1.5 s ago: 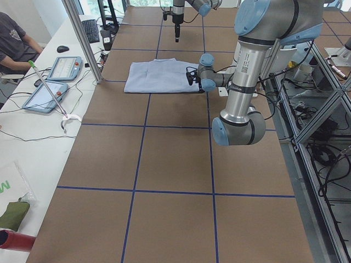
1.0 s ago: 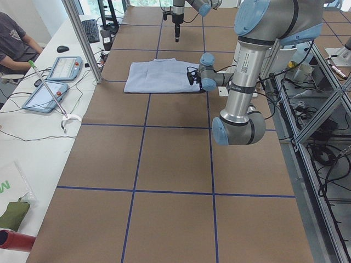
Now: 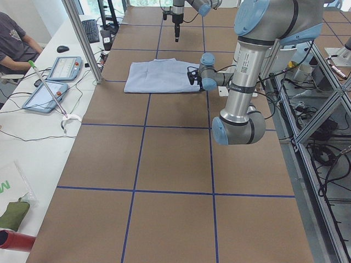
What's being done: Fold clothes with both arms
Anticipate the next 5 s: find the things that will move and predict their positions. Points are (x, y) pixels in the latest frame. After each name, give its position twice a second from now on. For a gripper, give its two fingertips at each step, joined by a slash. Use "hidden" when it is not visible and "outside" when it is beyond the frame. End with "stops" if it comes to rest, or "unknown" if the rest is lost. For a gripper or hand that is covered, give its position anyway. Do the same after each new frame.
robot's right gripper: (177, 42)/(176, 37) (177, 42)/(176, 37) (177, 42)/(177, 37) (180, 45)/(181, 41) (186, 55)/(189, 50) (193, 64)/(196, 59) (194, 68)/(197, 61) (195, 68)/(198, 62) (195, 69)/(198, 63) stops

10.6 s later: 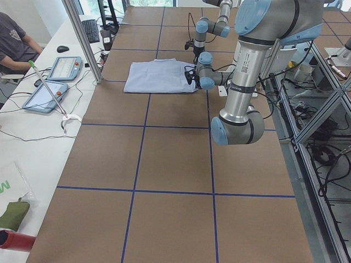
light blue shirt: (163, 77) (172, 76) (181, 75) (190, 74) (189, 75) (189, 76) (186, 76) (183, 75) (181, 75) stops
robot's left gripper: (197, 87)/(197, 87) (198, 82)/(198, 82) (207, 77)/(207, 77) (221, 71)/(221, 71) (222, 68)/(222, 68) (208, 70)/(208, 70) (192, 73)/(192, 73) (183, 73)/(183, 73) (174, 75)/(174, 75) (170, 77)/(170, 77) (167, 79)/(167, 79)
robot's right gripper: (196, 68)/(196, 68) (198, 66)/(198, 66) (207, 57)/(207, 57) (216, 46)/(217, 46) (214, 45)/(214, 45) (199, 48)/(199, 47) (190, 50)/(190, 50) (183, 52)/(183, 52) (178, 55)/(178, 55) (175, 58)/(176, 57) (175, 58)/(176, 58)

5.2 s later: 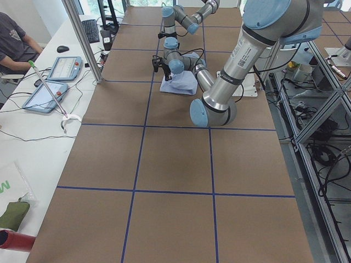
robot's left gripper: (167, 81)/(167, 81) (166, 82)/(166, 82) (162, 85)/(160, 80) (158, 91)/(157, 81) (160, 89)/(159, 79) (161, 93)/(159, 82) (161, 93)/(159, 83) (159, 92)/(158, 82) (143, 98)/(146, 87) (123, 119)/(132, 108) (111, 159)/(123, 144)
robot's right gripper: (175, 59)/(175, 58) (173, 60)/(175, 58) (167, 57)/(174, 53) (169, 55)/(175, 51) (177, 68)/(180, 62) (170, 75)/(171, 68) (160, 74)/(161, 67) (153, 67)/(154, 60) (148, 43)/(148, 37) (148, 16)/(146, 10) (161, 5)/(159, 1)

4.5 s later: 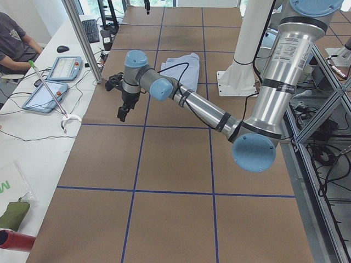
robot's left gripper: (123, 121)/(132, 109) (111, 161)/(123, 146) (114, 177)/(127, 161) (130, 195)/(141, 177) (141, 195)/(149, 176) (145, 191)/(152, 172) (147, 195)/(153, 175) stops
robot's right gripper: (149, 15)/(147, 10) (161, 5)/(160, 1) (168, 4)/(167, 1) (171, 2)/outside (171, 2)/outside (171, 2)/outside (173, 2)/outside (179, 2)/outside stops

